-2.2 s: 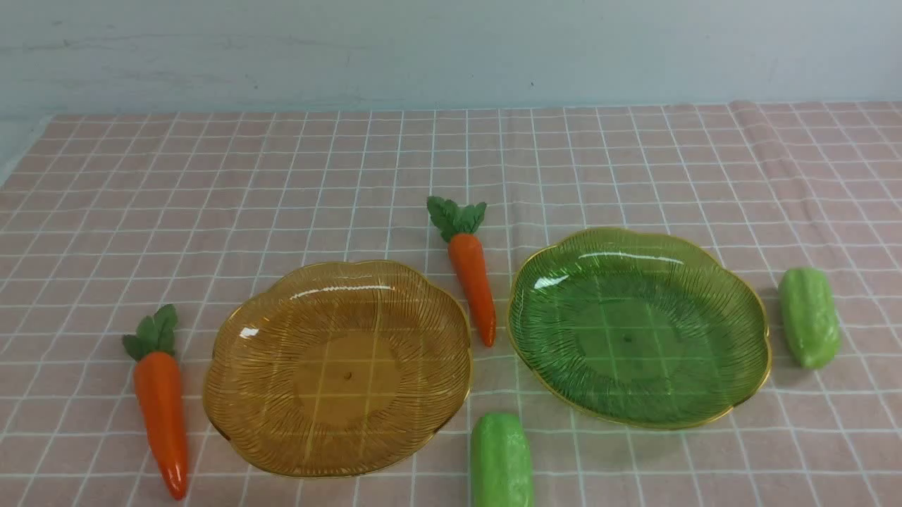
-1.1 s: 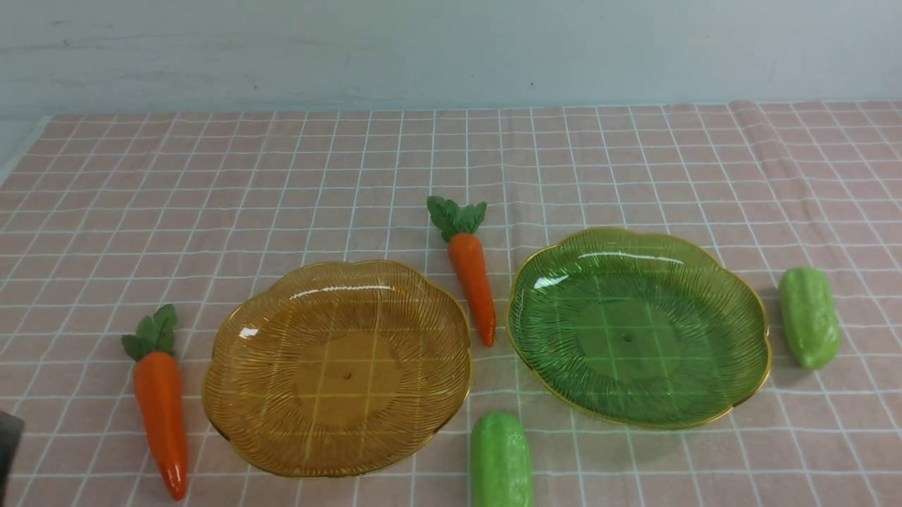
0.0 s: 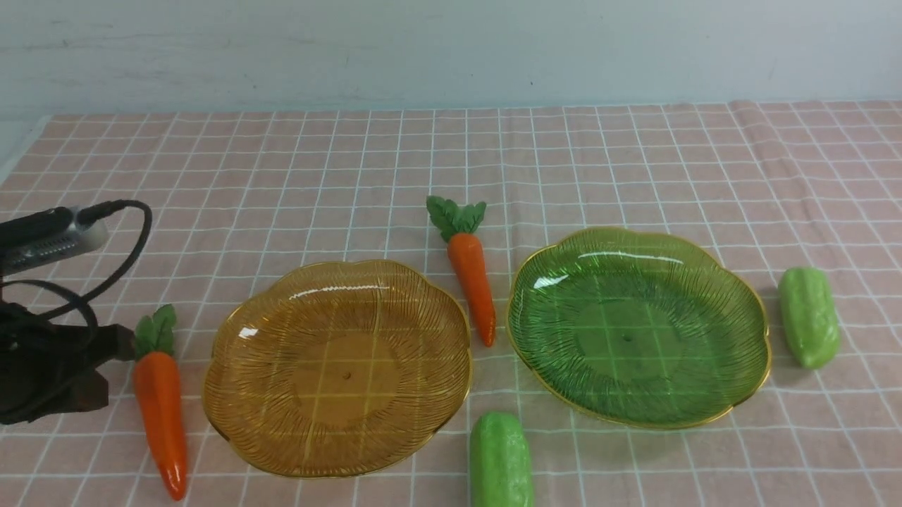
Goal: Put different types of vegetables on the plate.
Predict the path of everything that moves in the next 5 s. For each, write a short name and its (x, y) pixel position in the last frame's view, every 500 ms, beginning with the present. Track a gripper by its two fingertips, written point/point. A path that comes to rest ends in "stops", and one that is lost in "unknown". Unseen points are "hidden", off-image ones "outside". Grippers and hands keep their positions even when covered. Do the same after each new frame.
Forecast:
orange carrot with leaves: (159, 396) (157, 399) (180, 368) (242, 286) (297, 326) (313, 359) stops
orange carrot with leaves: (467, 263) (467, 263) (467, 263) (467, 263) (467, 263) (467, 263) (467, 263) (467, 261) (473, 249) (459, 186) (392, 181)
green gourd: (809, 317) (809, 317) (809, 317) (809, 317) (811, 318) (811, 299) (766, 233) (659, 295) (604, 315) stops
robot's left gripper: (119, 387)/(120, 387) (121, 395)/(169, 383) (143, 404)/(165, 399) (277, 309)/(297, 310) (281, 307)/(334, 309) (405, 208)/(429, 210) (465, 242)/(510, 249) (455, 272)/(500, 277) (497, 225)/(518, 225) (406, 150)/(431, 156) (355, 340)/(380, 345)
robot's right gripper: outside outside outside outside (801, 294)/(864, 313) (813, 269)/(857, 282) (679, 253)/(719, 263) (649, 279)/(702, 289) (671, 236)/(727, 244) (546, 344)/(610, 326) (486, 464)/(551, 447)

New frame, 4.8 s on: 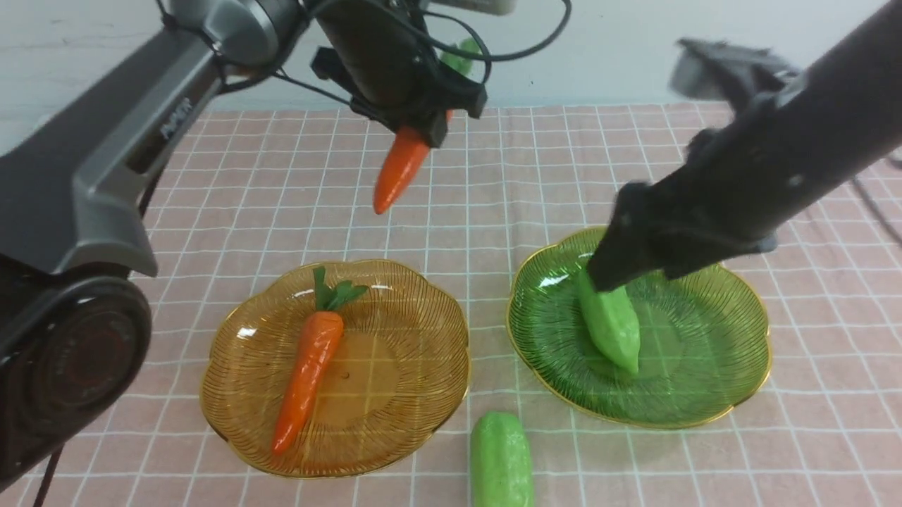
orange carrot with leaves: (421, 124) (348, 268) (360, 331) (368, 369) stops
green gourd: (500, 468) (500, 468) (512, 470) (540, 447) (594, 386) (648, 325) (673, 301) stops
robot's left gripper: (353, 295)/(379, 301) (357, 358)/(390, 365) (347, 326)/(363, 330) (219, 327)/(219, 327) (151, 419)/(151, 419) (122, 380)/(122, 380) (124, 370)/(124, 370) (73, 422)/(73, 422) (18, 464)/(18, 464) (17, 464)/(17, 464) (15, 453)/(15, 453)
robot's right gripper: (506, 437)/(572, 413) (472, 494)/(535, 480) (566, 375)/(615, 360) (677, 302)/(723, 303) (728, 230)/(767, 225) outside outside outside outside outside outside

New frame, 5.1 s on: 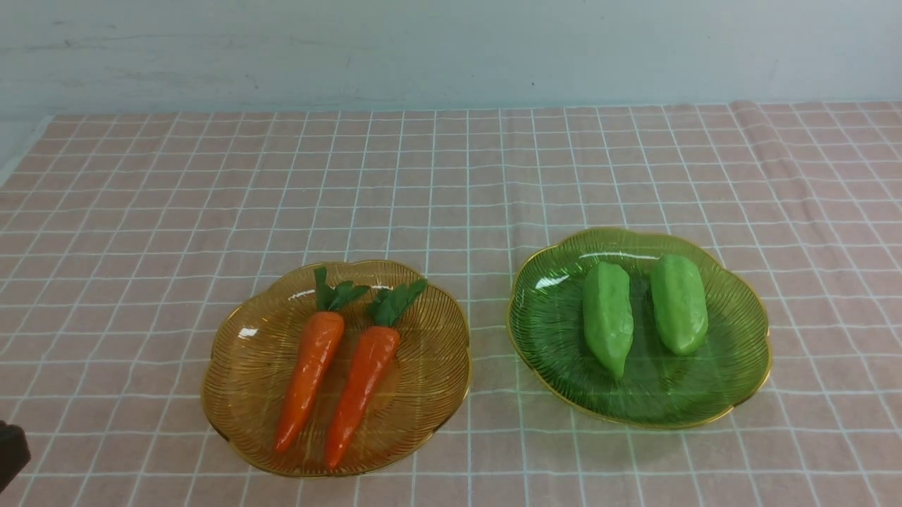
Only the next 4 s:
robot's left gripper: (17, 470)/(17, 470) outside stops

